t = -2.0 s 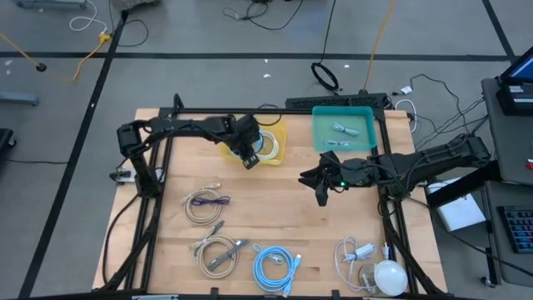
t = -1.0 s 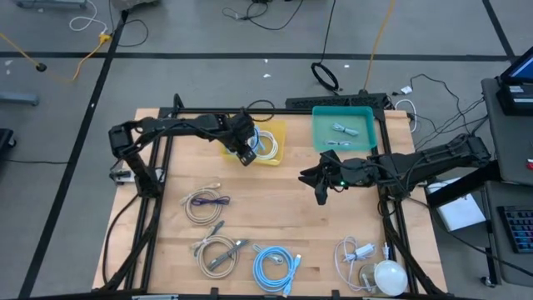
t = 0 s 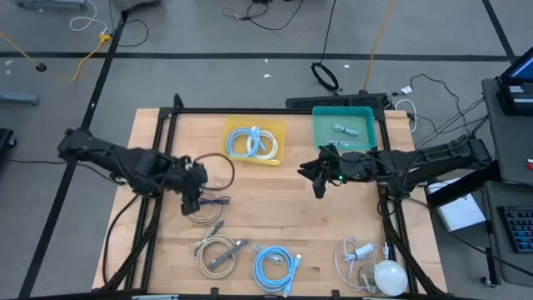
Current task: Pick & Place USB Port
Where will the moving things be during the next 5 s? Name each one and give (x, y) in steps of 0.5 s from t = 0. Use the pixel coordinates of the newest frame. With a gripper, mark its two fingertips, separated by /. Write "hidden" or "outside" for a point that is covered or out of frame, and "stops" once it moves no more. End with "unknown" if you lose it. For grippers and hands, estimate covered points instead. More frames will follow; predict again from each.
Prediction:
purple bundled cable: (211, 201) (211, 201) (211, 201) (212, 200) (224, 176) (249, 157) (264, 168) (295, 155) (340, 133) hidden hidden
robot's left gripper: (201, 188)/(203, 194) (199, 197)/(200, 203) (207, 201)/(207, 207) (210, 205)/(210, 206) (226, 187)/(226, 187) (256, 159)/(256, 159) (267, 174)/(267, 175) (259, 192)/(258, 195) (244, 190)/(245, 193) stops
robot's right gripper: (298, 170)/(300, 167) (298, 173)/(300, 169) (298, 173)/(300, 169) (298, 173)/(300, 169) (291, 168)/(293, 163) (264, 162)/(263, 157) (265, 161)/(265, 155) (272, 154)/(272, 154) (344, 112)/(345, 111) (342, 136)/(342, 136) (334, 131)/(334, 125)

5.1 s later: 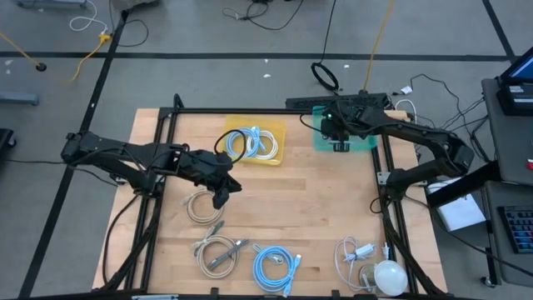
robot's left gripper: (241, 186)/(242, 189) (237, 187)/(238, 190) (236, 189)/(237, 193) (235, 191)/(235, 194) (233, 195)/(234, 198) (232, 194)/(233, 197) (231, 193)/(232, 196) (207, 203)/(208, 206) (196, 194)/(198, 197) (191, 192)/(198, 198) (196, 193)/(203, 201)
robot's right gripper: (334, 131)/(335, 122) (330, 139)/(332, 130) (325, 148)/(326, 140) (319, 142)/(320, 134) (320, 141)/(321, 135) (334, 134)/(334, 133) (339, 140)/(340, 135) (335, 128)/(340, 118) (318, 152)/(323, 144) (318, 176)/(320, 166) (315, 176)/(317, 166)

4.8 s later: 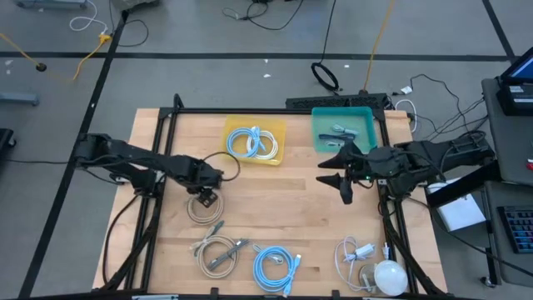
small beige coiled cable: (205, 206) (214, 208) (225, 183) (237, 159) (245, 139) stops
robot's left gripper: (193, 188)/(203, 197) (203, 196)/(204, 198) (230, 144)/(231, 144) (236, 135)/(237, 135) (233, 140)/(236, 140) (228, 129)/(232, 129) (226, 132)/(231, 133) (226, 133)/(232, 134) (224, 132)/(238, 136) (258, 173)/(263, 182) (228, 218)/(234, 230)
robot's right gripper: (316, 177)/(318, 166) (316, 178)/(318, 167) (311, 181)/(313, 170) (311, 182)/(313, 171) (311, 181)/(314, 171) (312, 182)/(314, 171) (312, 183)/(313, 172) (312, 183)/(313, 172) (312, 183)/(313, 172) (312, 189)/(313, 178) (316, 190)/(318, 179)

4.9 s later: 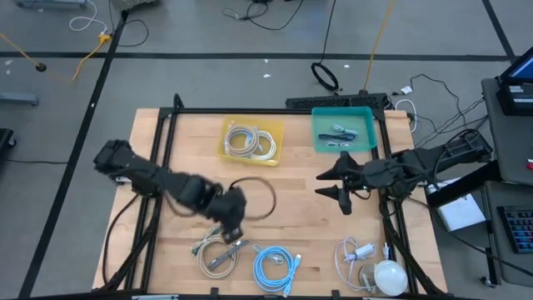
gray bundled cable: (227, 255) (227, 255) (227, 255) (228, 253) (231, 220) (268, 164) (281, 177) (288, 181) (290, 181) (298, 180) (328, 145)
robot's left gripper: (232, 213)/(238, 225) (220, 242)/(225, 254) (214, 254)/(220, 266) (216, 251)/(221, 259) (225, 238)/(225, 239) (277, 174)/(277, 174) (293, 194)/(293, 194) (293, 192)/(294, 192) (297, 193)/(297, 194) (299, 196)/(299, 196) (286, 212)/(287, 216)
robot's right gripper: (315, 190)/(316, 179) (317, 189)/(319, 178) (317, 189)/(319, 178) (316, 189)/(317, 178) (314, 188)/(316, 178) (298, 179)/(294, 173) (296, 182)/(291, 175) (294, 180)/(290, 173) (294, 176)/(290, 170) (292, 172)/(291, 170) (319, 136)/(320, 134)

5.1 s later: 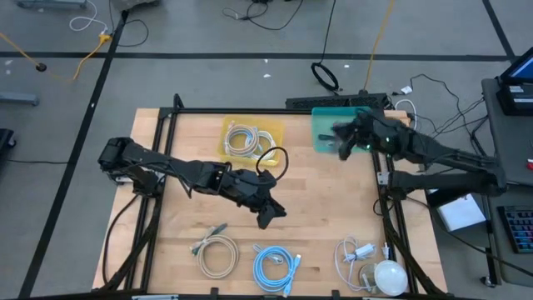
robot's left gripper: (285, 211)/(287, 215) (284, 211)/(286, 216) (280, 216)/(282, 220) (278, 216)/(281, 221) (218, 217)/(221, 222) (207, 234)/(211, 240) (200, 240)/(207, 250) (200, 242)/(208, 252) (206, 247)/(207, 248) (213, 239)/(213, 239) (221, 243)/(226, 254)
robot's right gripper: (331, 128)/(332, 126) (339, 132)/(339, 129) (336, 133)/(336, 130) (337, 131)/(339, 118) (326, 155)/(331, 141) (324, 175)/(327, 161) (316, 175)/(319, 161) (316, 179)/(319, 165) stops

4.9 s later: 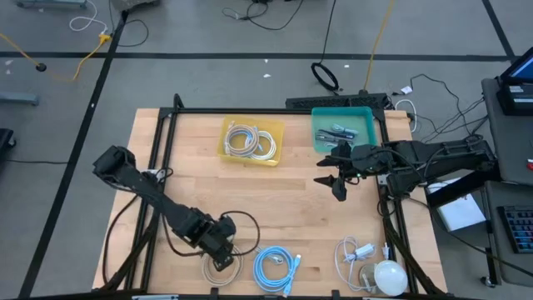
large beige coiled cable: (222, 262) (221, 262) (222, 258) (220, 231) (218, 204) (239, 159) (255, 137) (259, 139) (260, 140) stops
robot's left gripper: (222, 244)/(226, 252) (219, 242)/(222, 257) (222, 242)/(223, 245) (232, 245)/(232, 246) (228, 223)/(228, 223) (230, 160)/(231, 160) (246, 127)/(246, 128) (254, 138)/(254, 138) (246, 136)/(247, 136) (251, 135)/(253, 135) (255, 135)/(257, 136)
robot's right gripper: (314, 179)/(317, 166) (314, 178)/(317, 164) (314, 178)/(317, 164) (313, 178)/(317, 164) (313, 178)/(317, 164) (310, 177)/(314, 164) (304, 185)/(307, 171) stops

